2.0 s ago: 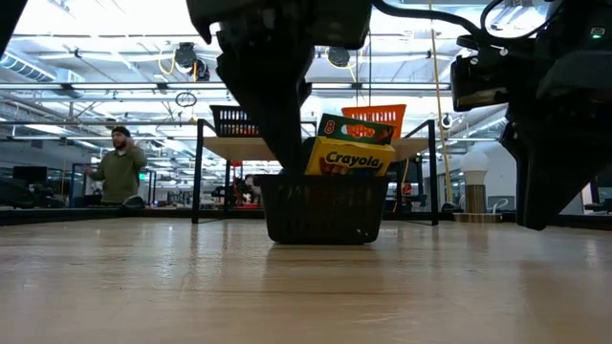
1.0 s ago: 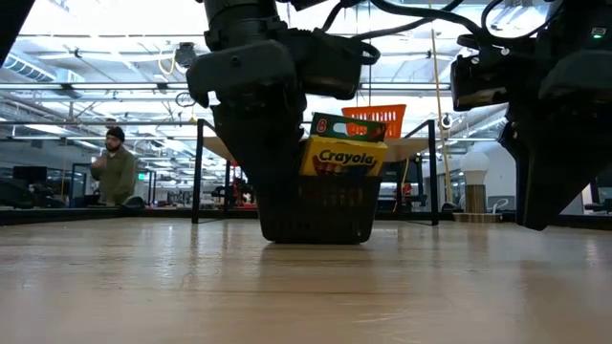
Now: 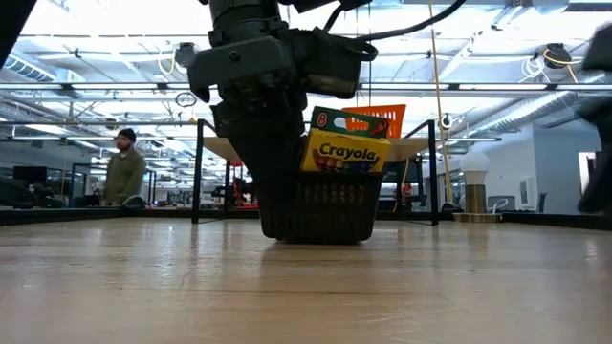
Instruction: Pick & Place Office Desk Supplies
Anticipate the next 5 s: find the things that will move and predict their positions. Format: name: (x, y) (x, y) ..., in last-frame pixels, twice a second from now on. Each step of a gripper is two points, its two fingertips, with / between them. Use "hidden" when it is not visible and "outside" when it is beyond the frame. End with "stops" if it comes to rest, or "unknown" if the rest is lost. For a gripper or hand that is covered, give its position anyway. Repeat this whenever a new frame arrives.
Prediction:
black plastic basket: (318, 206) (320, 164) (322, 123) (311, 84) (300, 96) (302, 99) (298, 102) (305, 100) (302, 102) (307, 115) (310, 123)
yellow Crayola crayon box: (343, 158) (340, 117) (337, 76) (321, 42) (309, 62) (311, 67) (307, 74) (312, 71) (309, 75) (322, 96) (330, 109)
robot's left gripper: (280, 210)/(280, 210) (295, 192)/(295, 192) (310, 153)/(310, 153) (291, 67)/(291, 67) (288, 88)/(288, 88) (293, 88)/(293, 88) (288, 97)/(288, 97) (297, 95)/(297, 95) (295, 98)/(295, 98) (303, 104)/(304, 103) (306, 90)/(309, 88)
robot's right gripper: (586, 218)/(568, 207) (559, 216)/(546, 218) (526, 226)/(518, 227) (520, 222)/(513, 223) (516, 210)/(509, 211) (507, 207)/(500, 208) stops

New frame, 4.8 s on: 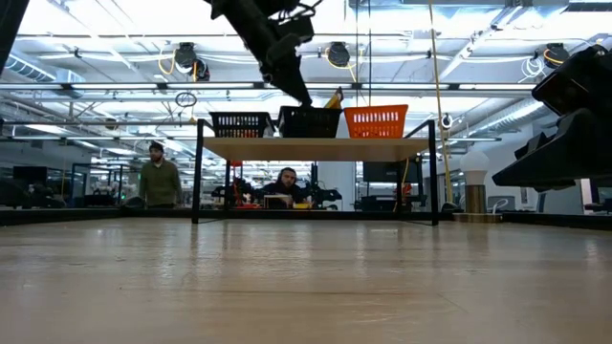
robot's left gripper: (305, 103)/(307, 102) (310, 54)/(312, 47) outside (155, 12)/outside (127, 60)/(111, 44) (114, 96)/(98, 82) (110, 105)/(96, 92) (110, 101)/(97, 88) (111, 98)/(99, 84) (102, 97)/(89, 80) (127, 104)/(120, 95)
robot's right gripper: (507, 205)/(500, 207) (505, 200)/(498, 202) (507, 124)/(497, 133) (525, 102)/(512, 111) (532, 108)/(519, 118) (526, 120)/(513, 129) (509, 148)/(500, 156) (497, 164)/(491, 170) (489, 125)/(483, 131) (485, 104)/(478, 112) (484, 95)/(477, 103)

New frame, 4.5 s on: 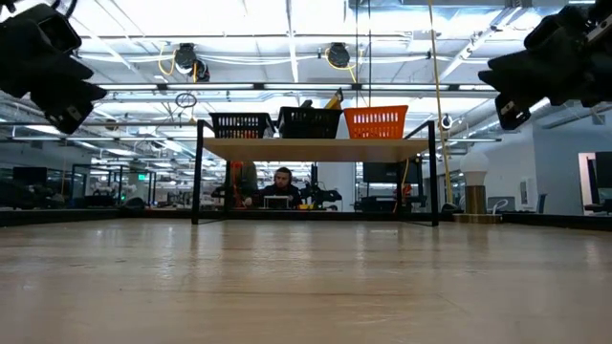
robot's left gripper: (102, 97)/(89, 80) (127, 104)/(120, 95) (140, 113)/(132, 106) (151, 111)/(144, 104) (144, 159)/(137, 153) (154, 156)/(148, 149) (166, 135)/(160, 128) (157, 135)/(148, 127) (159, 111)/(150, 102) (163, 110)/(159, 102) (163, 109)/(159, 101)
robot's right gripper: (485, 104)/(478, 112) (484, 95)/(477, 103) (484, 101)/(477, 108) (476, 128)/(471, 134) (483, 167)/(478, 172) (482, 165)/(477, 170) (471, 135)/(466, 141) (469, 130)/(465, 136) (469, 128)/(464, 135) (467, 121)/(463, 127) (467, 121)/(463, 127)

